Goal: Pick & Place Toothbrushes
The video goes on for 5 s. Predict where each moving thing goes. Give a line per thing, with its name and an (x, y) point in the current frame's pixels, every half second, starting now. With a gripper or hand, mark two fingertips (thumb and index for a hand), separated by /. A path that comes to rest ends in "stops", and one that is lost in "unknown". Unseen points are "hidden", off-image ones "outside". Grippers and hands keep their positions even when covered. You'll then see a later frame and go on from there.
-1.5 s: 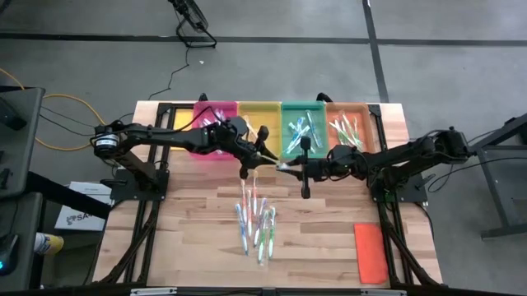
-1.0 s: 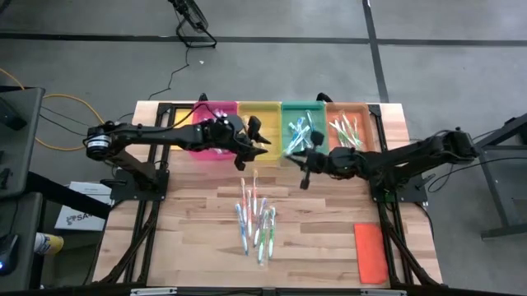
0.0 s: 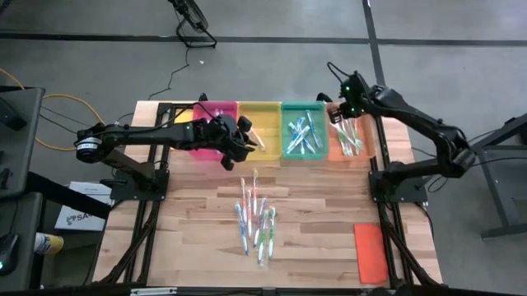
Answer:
blue toothbrush: (242, 229) (242, 229) (242, 229) (242, 229) (242, 229) (242, 229) (238, 229) (232, 229) (240, 212) (263, 182) (267, 182)
robot's left gripper: (256, 143)/(255, 147) (254, 146)/(252, 149) (250, 149)/(248, 152) (241, 171)/(238, 174) (235, 192)/(230, 194) (240, 207)/(231, 208) (237, 205)/(233, 206) (227, 201)/(227, 201) (253, 182)/(253, 182) (275, 168)/(275, 168) (279, 166)/(279, 166)
robot's right gripper: (341, 111)/(342, 111) (344, 114)/(346, 114) (341, 116)/(349, 114) (334, 135)/(341, 129) (329, 154)/(334, 147) (328, 156)/(333, 149) (327, 159)/(332, 152) (325, 159)/(330, 151) (305, 178)/(307, 169) (289, 183)/(290, 174) (269, 184)/(270, 174)

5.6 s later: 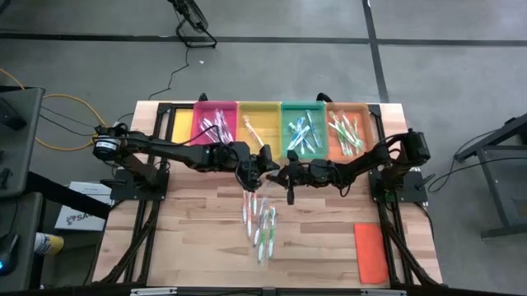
blue toothbrush: (269, 181) (280, 164) (300, 136) (311, 123) (307, 124) (301, 125) stops
robot's left gripper: (279, 166)/(279, 166) (264, 151)/(263, 153) (245, 155)/(244, 158) (244, 159)/(243, 162) (243, 159)/(242, 162) (243, 161)/(241, 164) (243, 162)/(241, 165) (243, 175)/(241, 177) (245, 182)/(238, 185) (249, 184)/(240, 186) (243, 185)/(241, 186)
robot's right gripper: (266, 179)/(266, 178) (270, 173)/(270, 172) (299, 128)/(299, 128) (312, 113)/(313, 113) (308, 116)/(308, 115) (304, 120)/(308, 118) (311, 129)/(318, 124) (313, 159)/(318, 153) (313, 169)/(317, 162) stops

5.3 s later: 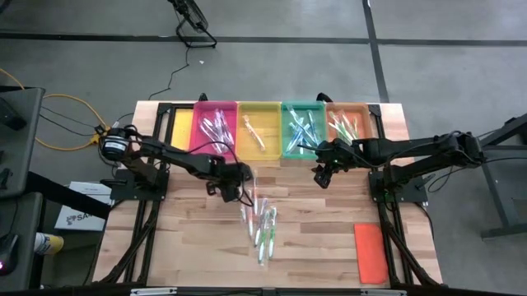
orange toothbrush: (243, 201) (248, 177) (253, 151) (254, 135) stops
robot's left gripper: (239, 185)/(239, 185) (238, 165)/(238, 165) (249, 132)/(249, 132) (251, 115)/(251, 115) (252, 117)/(252, 117) (253, 117)/(253, 117) (252, 115)/(252, 115) (254, 117)/(248, 121) (255, 155)/(248, 158) (260, 170)/(253, 172) (258, 174)/(252, 176)

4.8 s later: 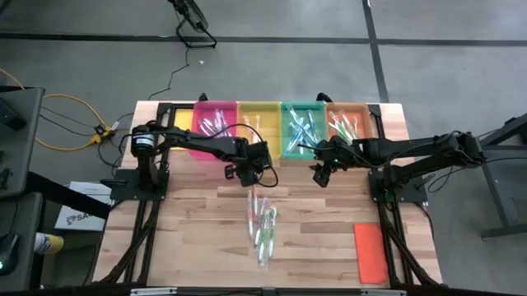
orange toothbrush: (255, 192) (256, 192) (258, 189) (260, 172) (261, 145) (259, 128) (257, 127) (256, 128) stops
hand on the left: outside outside outside outside (229, 294)/(220, 292) (228, 290)/(224, 277) outside outside outside outside outside
robot's left gripper: (259, 173)/(252, 174) (256, 175)/(254, 175) (253, 173)/(253, 173) (256, 153)/(256, 153) (253, 128)/(253, 128) (251, 108)/(251, 108) (252, 109)/(248, 111) (253, 136)/(245, 140) (257, 175)/(248, 177) (255, 196)/(247, 198) (252, 199)/(244, 201)

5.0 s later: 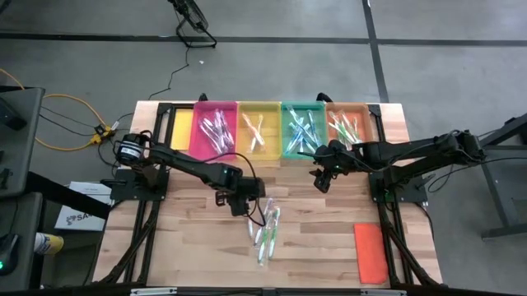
orange toothbrush: (249, 214) (249, 214) (247, 211) (253, 176) (256, 137) stops
robot's left gripper: (252, 199)/(244, 201) (254, 201)/(247, 202) (247, 199)/(246, 199) (249, 168)/(249, 168) (254, 124)/(254, 124) (255, 116)/(255, 116) (257, 116)/(252, 119) (256, 160)/(249, 162) (263, 184)/(256, 183) (273, 197)/(262, 195) (275, 202)/(265, 200)

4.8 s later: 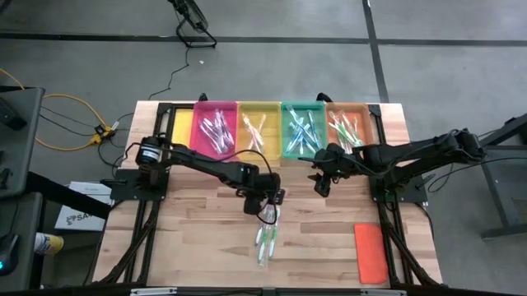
purple toothbrush: (263, 222) (263, 222) (259, 220) (237, 193) (224, 154) (217, 125) stops
robot's left gripper: (275, 201)/(265, 198) (273, 204)/(265, 202) (262, 198)/(261, 198) (235, 174)/(235, 174) (215, 129)/(215, 129) (206, 108)/(205, 108) (214, 103)/(206, 108) (215, 112)/(211, 120) (231, 135)/(224, 143) (228, 168)/(224, 175) (226, 177)/(221, 184)
robot's right gripper: (308, 177)/(311, 168) (308, 177)/(311, 168) (308, 177)/(311, 168) (308, 176)/(311, 167) (308, 175)/(311, 166) (308, 175)/(311, 166) (308, 175)/(312, 167) (302, 183)/(307, 177) (281, 211)/(287, 206) (271, 215)/(280, 211) (277, 214)/(286, 211)

